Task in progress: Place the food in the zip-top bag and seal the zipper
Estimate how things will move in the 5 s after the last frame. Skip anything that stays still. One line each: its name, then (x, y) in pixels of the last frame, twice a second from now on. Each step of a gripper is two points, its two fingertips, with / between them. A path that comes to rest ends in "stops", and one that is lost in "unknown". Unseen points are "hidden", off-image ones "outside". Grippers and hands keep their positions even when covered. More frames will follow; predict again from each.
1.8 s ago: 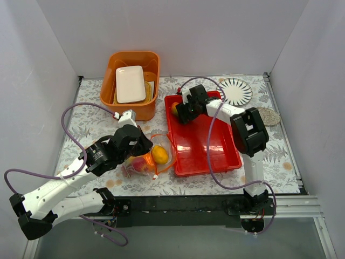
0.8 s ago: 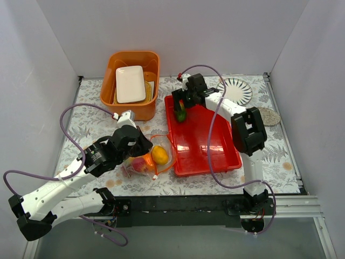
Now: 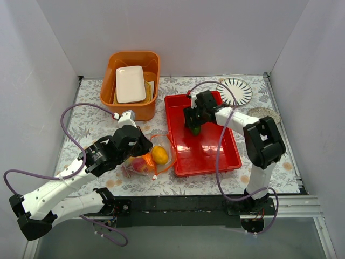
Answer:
green and orange mango: (194, 125) (196, 141) (198, 148) (199, 145) (196, 140) (179, 148) (164, 153) (160, 156) (155, 159) (153, 161) (153, 162)
robot's right gripper: (186, 126)/(195, 122) (191, 145)/(203, 141) (191, 144)/(204, 141) (194, 147)/(204, 144) (194, 139)/(204, 137) (179, 158)/(186, 153) (157, 151)/(165, 146) (148, 153)/(156, 151) (158, 147)/(172, 141) (175, 157)/(185, 155) (174, 155)/(180, 154)

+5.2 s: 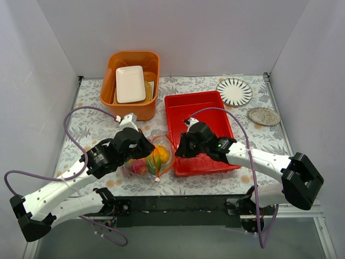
green and orange mango: (154, 162) (155, 163) (161, 163) (166, 160) (166, 158) (164, 155) stops
clear zip-top bag of fruit: (148, 156) (149, 156) (151, 156) (154, 155) (155, 153) (155, 151) (155, 150) stops
robot's left gripper: (153, 146)/(154, 146) (161, 148)/(162, 148) (171, 153)/(172, 153) (169, 153)/(179, 151) (156, 159)/(167, 155) (162, 176)/(170, 171) (166, 179)/(174, 175) (167, 175)/(174, 171) (170, 169)/(173, 167) (170, 166)/(171, 166) (169, 167)/(170, 166)
robot's right gripper: (175, 154)/(177, 154) (173, 153)/(173, 153) (172, 148)/(172, 148) (177, 142)/(177, 142) (180, 142)/(180, 142) (181, 139)/(181, 139) (182, 139)/(182, 139) (182, 137)/(182, 137) (183, 138)/(183, 138) (181, 139)/(190, 139) (181, 157)/(186, 158)

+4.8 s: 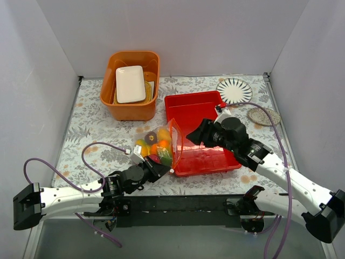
robot's right gripper: (187, 136)/(196, 137) (174, 166)/(179, 166) (169, 167)/(173, 167) (170, 169)/(172, 169) (170, 169)/(171, 169) (172, 168)/(172, 168) (173, 166)/(174, 167) stops

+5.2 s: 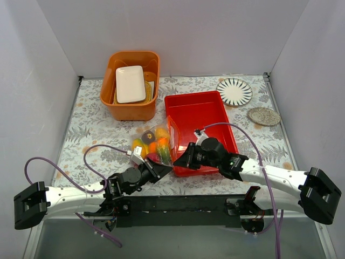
robot's left gripper: (172, 169)/(172, 168) (174, 171)/(174, 170) (173, 171)/(173, 171) (173, 172)/(173, 172) (172, 173)/(172, 173) (171, 173)/(172, 173) (170, 174)/(171, 173) (170, 174)/(170, 173) (168, 174)/(168, 174) stops
robot's right gripper: (174, 163)/(175, 163) (175, 159)/(176, 160) (176, 159)/(176, 159) (176, 158)/(177, 158) (176, 157)/(176, 157) (174, 153)/(175, 153) (174, 150)/(175, 150) (175, 144)/(176, 144) (176, 137)/(177, 137) (178, 131)/(178, 132) (178, 125)/(178, 125)

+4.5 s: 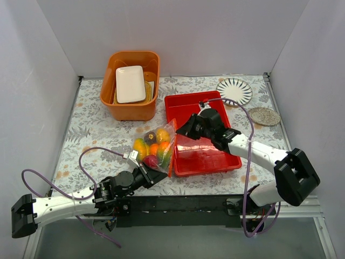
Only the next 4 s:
robot's left gripper: (167, 175)/(167, 175) (167, 175)/(167, 174) (166, 174)/(167, 174) (161, 179)/(167, 176) (154, 172)/(164, 166) (142, 149)/(160, 148) (132, 123)/(153, 121) (90, 124)/(107, 113) (94, 128)/(109, 119)
robot's right gripper: (178, 131)/(178, 131) (178, 124)/(178, 124) (178, 118)/(179, 118) (178, 113)/(187, 115) (193, 116)/(208, 116) (207, 129)/(223, 129) (210, 133)/(226, 134) (223, 130)/(241, 131) (251, 130)/(269, 138)

